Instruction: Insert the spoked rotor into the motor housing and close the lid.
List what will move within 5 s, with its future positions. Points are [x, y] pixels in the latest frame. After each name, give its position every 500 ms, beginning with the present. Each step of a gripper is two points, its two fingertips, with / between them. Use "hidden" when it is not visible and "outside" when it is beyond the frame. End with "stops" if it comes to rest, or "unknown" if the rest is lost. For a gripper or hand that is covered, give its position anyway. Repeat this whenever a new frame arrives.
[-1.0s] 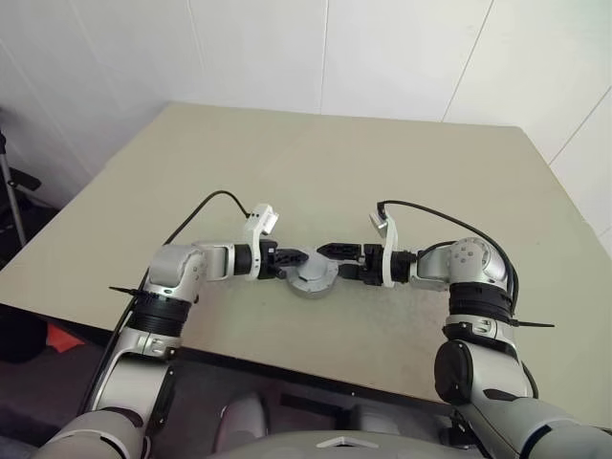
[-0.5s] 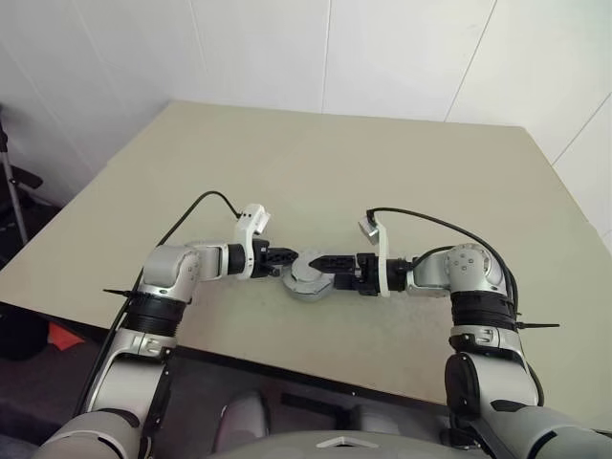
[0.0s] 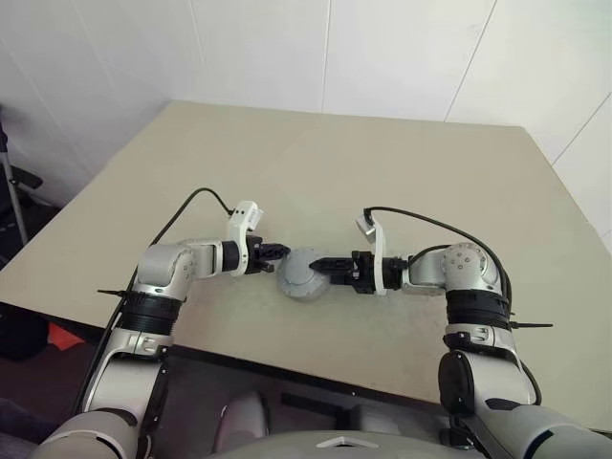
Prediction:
grey round motor housing with lid: [303, 273] [303, 271] [304, 259] [311, 223] [304, 182] [297, 180] [292, 181] [290, 183] [288, 183] [269, 190] [205, 208]
left gripper: [291, 250]/[284, 262] [288, 250]/[281, 261] [279, 254]/[274, 262] [271, 230]/[267, 237] [247, 194]/[244, 205] [264, 173]/[263, 197] [281, 161]/[280, 190] [292, 158]/[290, 187] [291, 165]/[288, 188] [271, 171]/[269, 193] [206, 191]/[208, 210]
right gripper: [309, 265]/[313, 278] [309, 259]/[313, 273] [311, 242]/[314, 260] [320, 210]/[318, 229] [316, 170]/[313, 190] [309, 166]/[307, 188] [303, 167]/[303, 188] [302, 169]/[301, 189] [302, 166]/[303, 189] [310, 158]/[314, 189] [317, 166]/[323, 191]

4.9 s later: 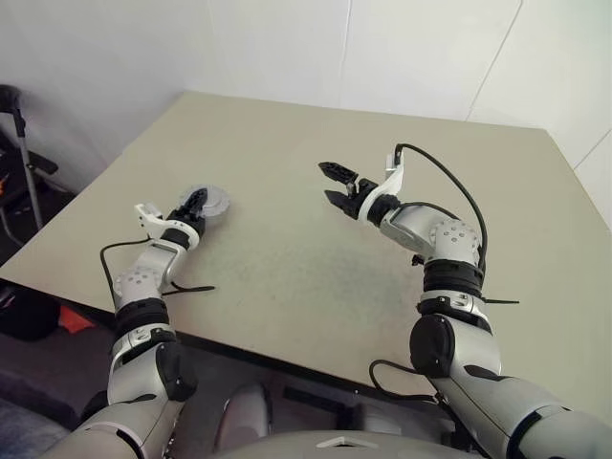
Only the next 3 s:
grey round motor housing with lid: [205, 206] [207, 218] [188, 220] [177, 225] [183, 223] [187, 221] [190, 220]
left gripper: [206, 188]/[208, 208] [208, 202]/[209, 220] [185, 200]/[188, 221] [135, 205]/[141, 225] [176, 207]/[176, 217] [249, 221]/[240, 218] [321, 234]/[304, 219]
right gripper: [318, 164]/[324, 190] [312, 171]/[319, 196] [308, 174]/[317, 200] [299, 176]/[310, 198] [327, 193]/[339, 200] [362, 216]/[375, 209] [398, 238]/[411, 218]

